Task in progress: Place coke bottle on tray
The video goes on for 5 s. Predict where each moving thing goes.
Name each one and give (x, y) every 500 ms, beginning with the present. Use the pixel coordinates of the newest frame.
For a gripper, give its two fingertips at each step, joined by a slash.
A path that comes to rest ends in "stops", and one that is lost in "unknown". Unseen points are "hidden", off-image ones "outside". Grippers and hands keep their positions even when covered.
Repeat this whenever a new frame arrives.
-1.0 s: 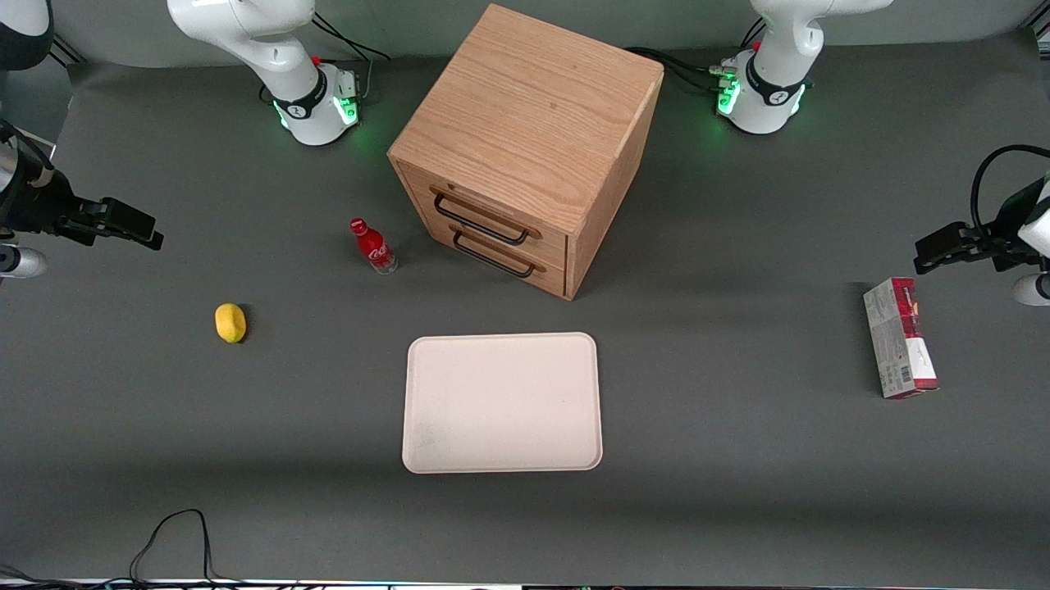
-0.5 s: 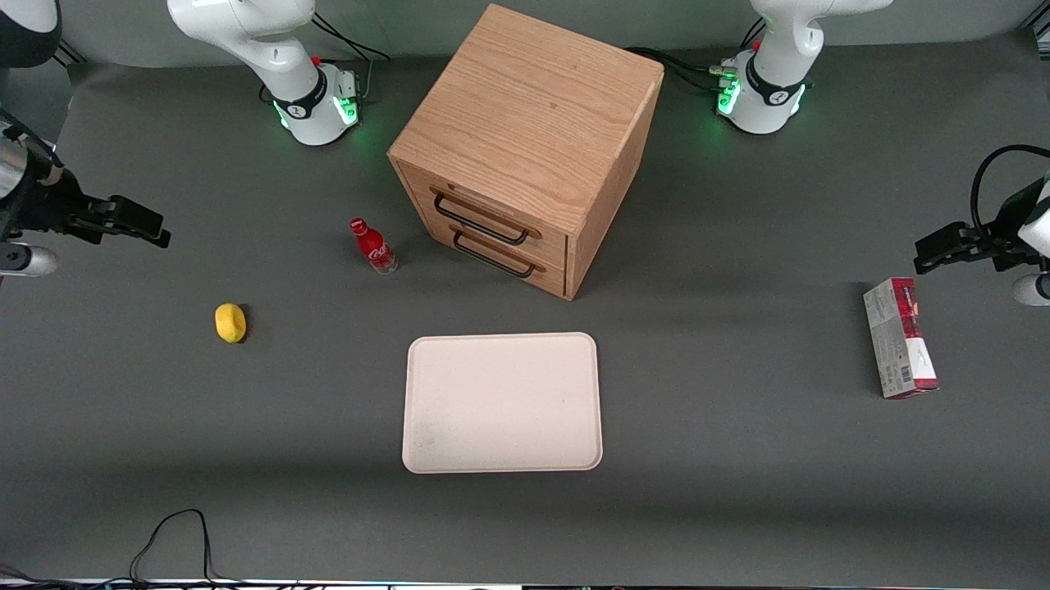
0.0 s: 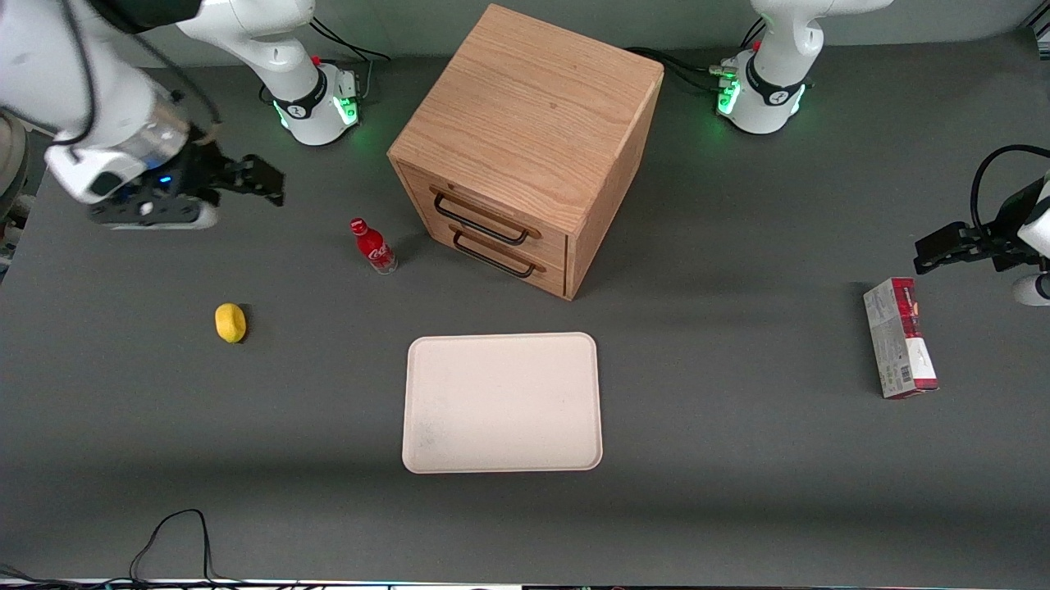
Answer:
red coke bottle: (374, 247) (374, 247) (374, 247) (374, 247) (374, 247) (374, 247) (359, 254) (354, 280) (362, 332) (374, 371) (395, 391)
gripper: (219, 201)/(278, 201) (310, 195)/(360, 194) (327, 219)/(372, 219) (340, 229)/(383, 229) (351, 232)/(376, 232) (356, 233)/(371, 233) (345, 230)/(362, 230) (308, 252)/(328, 251) (309, 313)/(330, 311) (353, 380)/(373, 378) (395, 413)/(413, 410)

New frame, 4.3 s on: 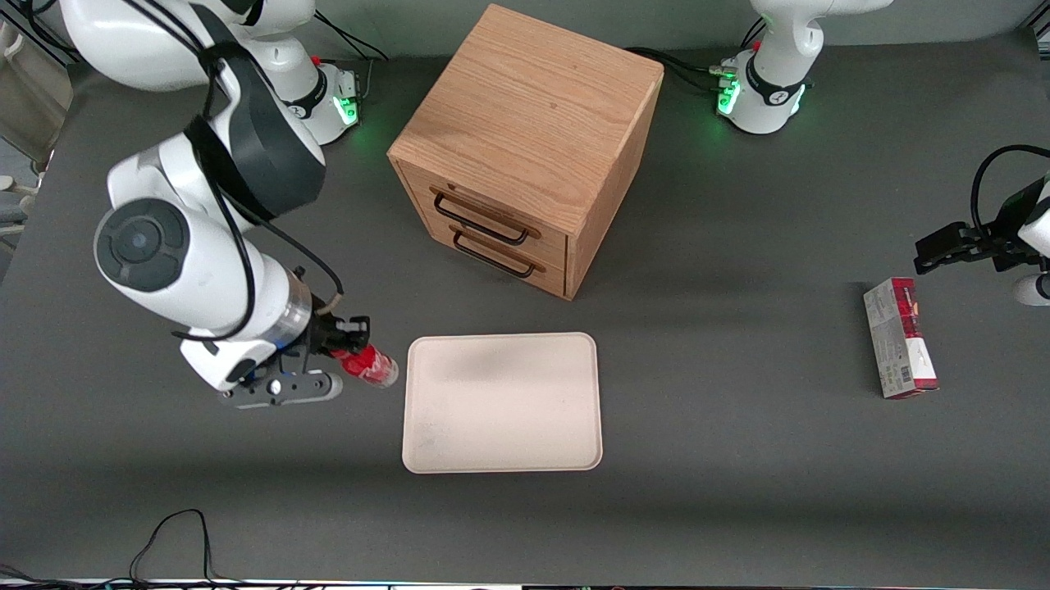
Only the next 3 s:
red coke bottle: (366, 362) (386, 382) (406, 403) (427, 423) stops
gripper: (338, 351)/(358, 349) (381, 404)/(400, 401) (403, 419)/(421, 415) (407, 414)/(427, 410) (372, 415)/(425, 407) (272, 342)/(327, 342) (167, 235)/(222, 241)

